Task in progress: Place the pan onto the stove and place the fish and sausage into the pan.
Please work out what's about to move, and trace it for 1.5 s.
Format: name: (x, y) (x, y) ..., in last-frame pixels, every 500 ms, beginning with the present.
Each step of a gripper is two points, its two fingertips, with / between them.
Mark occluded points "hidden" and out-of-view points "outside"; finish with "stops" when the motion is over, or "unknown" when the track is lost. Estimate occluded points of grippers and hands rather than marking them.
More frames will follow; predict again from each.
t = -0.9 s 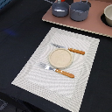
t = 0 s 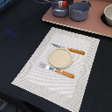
red tomato: (62, 3) (62, 5) (61, 7) (62, 6)
gripper: (61, 4)/outside (62, 4)/outside outside (57, 0)/outside

